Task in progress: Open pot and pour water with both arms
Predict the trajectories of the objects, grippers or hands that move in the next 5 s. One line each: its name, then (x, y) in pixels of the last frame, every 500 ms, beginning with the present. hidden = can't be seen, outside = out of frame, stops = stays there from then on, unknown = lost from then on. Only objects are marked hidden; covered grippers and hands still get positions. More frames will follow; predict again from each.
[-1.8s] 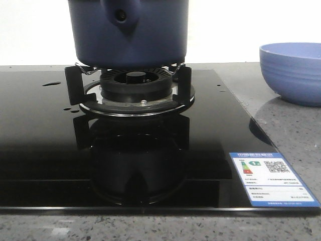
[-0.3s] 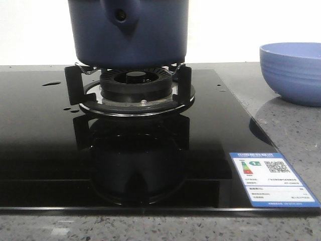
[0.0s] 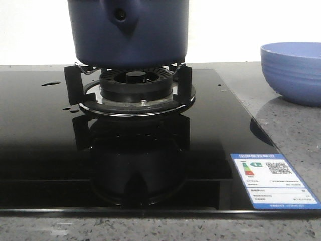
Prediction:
light blue ribbed bowl: (307, 73) (307, 73) (307, 73) (307, 73) (307, 73) (307, 73) (307, 73) (307, 73) (307, 73) (309, 70) (288, 30)

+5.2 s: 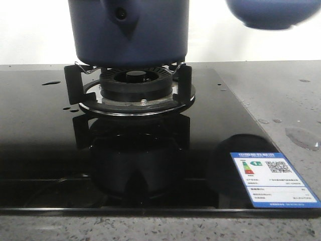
light blue ribbed bowl: (272, 5) hidden hidden hidden hidden hidden hidden hidden hidden hidden (278, 0)

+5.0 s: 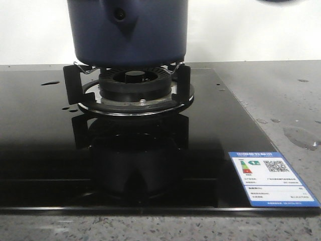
light blue ribbed bowl: (278, 0) (311, 66) (311, 75) stops

